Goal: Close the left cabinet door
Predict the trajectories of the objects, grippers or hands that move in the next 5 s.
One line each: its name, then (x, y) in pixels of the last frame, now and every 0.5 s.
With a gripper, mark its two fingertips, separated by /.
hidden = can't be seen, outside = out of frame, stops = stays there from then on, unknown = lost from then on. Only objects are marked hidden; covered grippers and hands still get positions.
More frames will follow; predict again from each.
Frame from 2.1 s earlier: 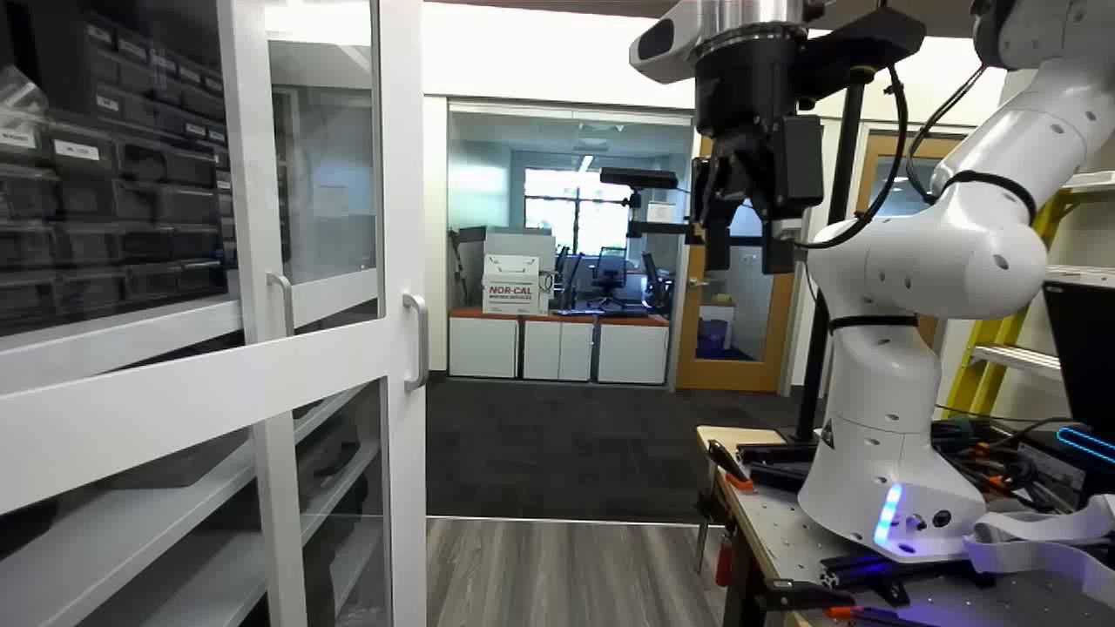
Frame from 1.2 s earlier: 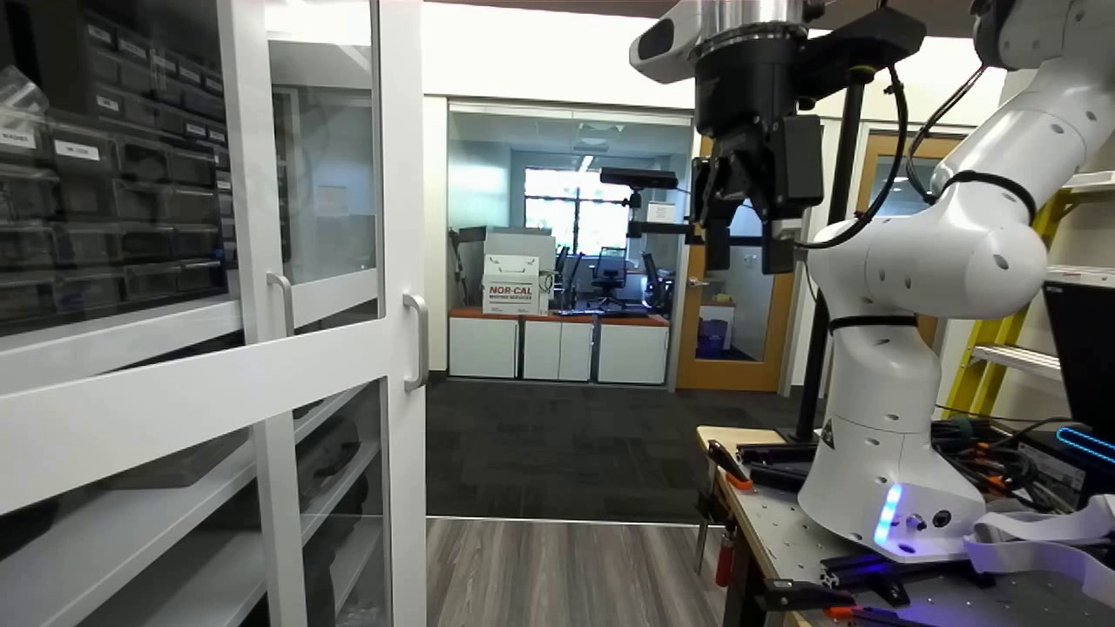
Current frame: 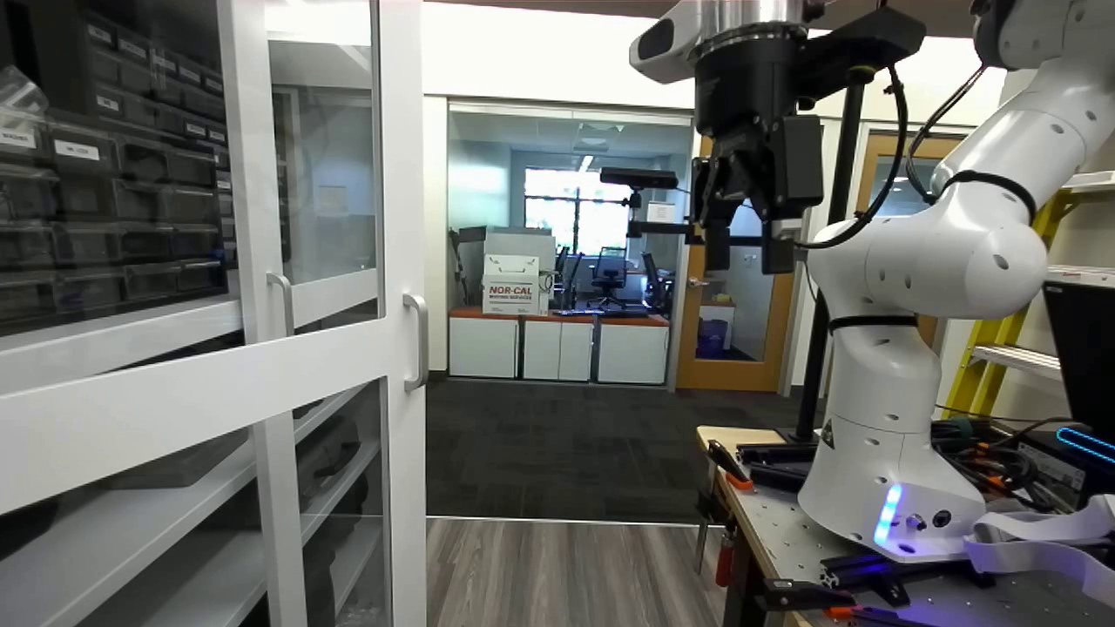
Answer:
gripper: (716, 269)/(771, 272) (685, 270)/(729, 275) (637, 263)/(650, 273) (612, 251)/(594, 263) (573, 264)/(535, 276) (531, 284)/(486, 298) (529, 283)/(483, 297) (509, 281)/(456, 294) (476, 294)/(422, 309) (467, 310)/(414, 326) (443, 328)/(401, 338)

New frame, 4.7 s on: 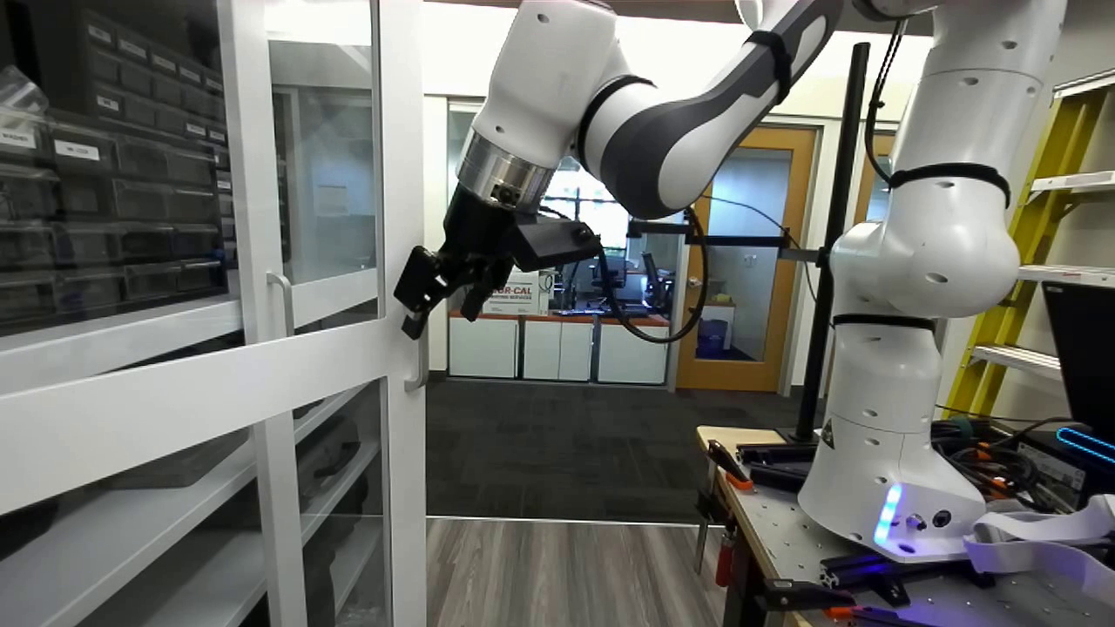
white-framed glass cabinet door: (213, 331) (213, 331) (210, 331) (208, 331) (196, 330) (182, 330) (167, 329) (149, 328) (133, 327) stops
gripper: (463, 316)/(411, 332) (433, 329)/(399, 337) (419, 329)/(410, 331) (419, 329)/(409, 331) (405, 327)/(396, 329) (374, 322)/(364, 324) (339, 318)/(329, 320) (295, 315)/(285, 316) (255, 312)/(244, 314) (255, 306)/(225, 313) (275, 320)/(211, 334)

